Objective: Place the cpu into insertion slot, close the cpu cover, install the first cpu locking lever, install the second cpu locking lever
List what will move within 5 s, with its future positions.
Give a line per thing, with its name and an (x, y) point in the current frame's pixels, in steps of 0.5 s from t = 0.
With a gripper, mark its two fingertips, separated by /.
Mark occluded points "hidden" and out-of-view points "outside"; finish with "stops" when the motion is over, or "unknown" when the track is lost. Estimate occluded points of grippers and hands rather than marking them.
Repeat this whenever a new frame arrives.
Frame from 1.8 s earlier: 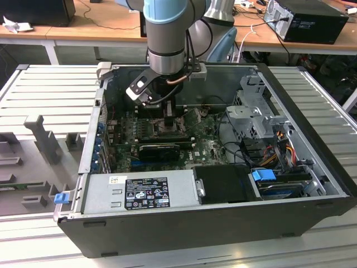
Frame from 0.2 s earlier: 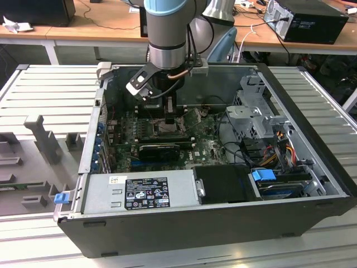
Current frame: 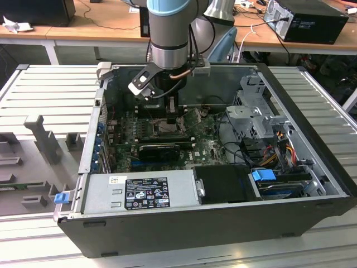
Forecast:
gripper: (171, 124)/(171, 124) (175, 124)/(175, 124) (175, 123)/(175, 123) (177, 119)/(177, 119) (178, 119)/(178, 119) (185, 117)/(185, 117) (192, 116)/(192, 115) (200, 114)/(200, 114) (209, 114)/(209, 114) (208, 117)/(208, 116) (205, 117)/(205, 117)

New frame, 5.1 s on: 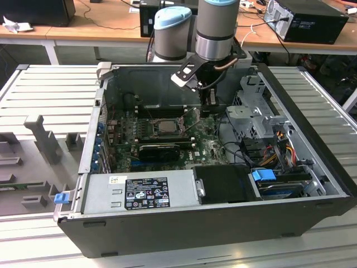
metal CPU socket cover: (191, 119) (191, 119) (190, 118) (188, 118) (186, 117) (186, 117) (185, 117) (184, 117) (182, 117) (177, 120) (168, 127)
gripper: (204, 117)/(204, 117) (203, 117)/(203, 117) (202, 117)/(202, 117) (197, 117)/(197, 117) (195, 117)/(195, 117) (194, 118)/(194, 117) (192, 118)/(192, 118) (190, 118)/(190, 118) (189, 118)/(189, 118) (186, 118)/(186, 118) (183, 118)/(183, 118)

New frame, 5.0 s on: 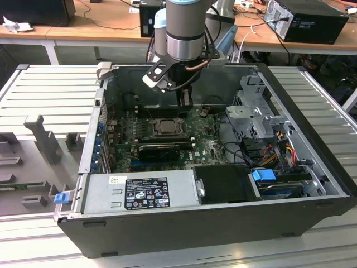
gripper: (183, 118)/(183, 118) (180, 118)/(180, 118) (179, 119)/(179, 118) (178, 119)/(178, 118) (178, 119)/(178, 118) (178, 119)/(178, 118) (177, 119)/(177, 118) (175, 119)/(175, 119) (171, 122)/(171, 121) (168, 122)/(168, 122) (167, 122)/(167, 122)

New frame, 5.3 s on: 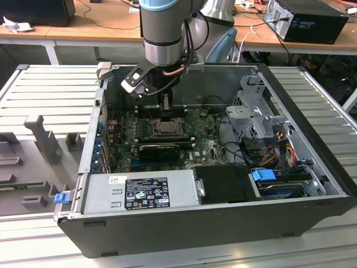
gripper: (166, 122)/(166, 122) (166, 120)/(166, 120) (166, 118)/(166, 118) (166, 114)/(166, 114) (166, 111)/(166, 111) (166, 107)/(166, 107) (166, 104)/(166, 104) stops

